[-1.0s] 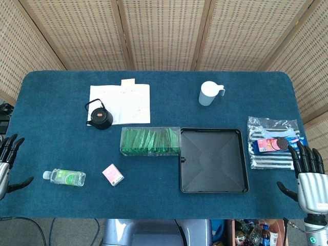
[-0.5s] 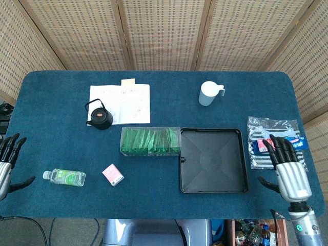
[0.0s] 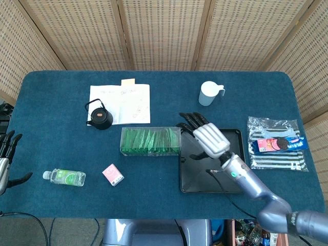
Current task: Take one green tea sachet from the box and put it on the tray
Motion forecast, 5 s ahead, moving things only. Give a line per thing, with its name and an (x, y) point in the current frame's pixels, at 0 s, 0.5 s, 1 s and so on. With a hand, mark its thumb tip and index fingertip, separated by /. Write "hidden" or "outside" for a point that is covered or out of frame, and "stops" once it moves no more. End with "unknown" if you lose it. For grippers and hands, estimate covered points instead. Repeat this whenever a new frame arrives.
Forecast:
clear plastic box lid: (151, 138) (151, 138) (151, 138) (150, 137) (149, 131) (150, 118) stops
left robot hand: (32, 173)/(22, 134) (29, 170)/(17, 132) (29, 170)/(17, 132) (29, 170)/(17, 132) (28, 170)/(16, 131) (27, 170)/(13, 131) (27, 169)/(14, 130) stops
right robot hand: (190, 156)/(177, 125) (154, 152)/(140, 122) (155, 151)/(144, 127) (158, 149)/(148, 130) (160, 137)/(149, 121) (165, 115)/(159, 104) (162, 123)/(156, 104) (153, 135)/(146, 128) (156, 140)/(150, 134) stops

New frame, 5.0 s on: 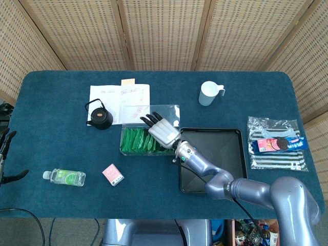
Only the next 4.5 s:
green tea sachet: (152, 142) (152, 142) (152, 143) (151, 144) (149, 142) (147, 138) (152, 135) (183, 153) (198, 161) (203, 164)
green tea sachet: (155, 142) (155, 142) (154, 143) (153, 144) (152, 143) (151, 139) (156, 137) (187, 154) (197, 161) (194, 163)
left robot hand: (29, 171)/(16, 132) (28, 170)/(15, 131) (28, 170)/(15, 131) (27, 170)/(14, 131) (27, 170)/(14, 131) (28, 171)/(15, 132) (29, 172)/(15, 133) (31, 174)/(19, 135) (32, 175)/(21, 136) (32, 176)/(22, 136)
right robot hand: (155, 142)/(149, 135) (155, 142)/(149, 136) (155, 142)/(150, 137) (154, 141)/(150, 138) (152, 139)/(148, 136) (151, 133)/(148, 130) (159, 130)/(156, 128) (191, 147)/(188, 145) (213, 155)/(206, 140) (228, 155)/(214, 122)

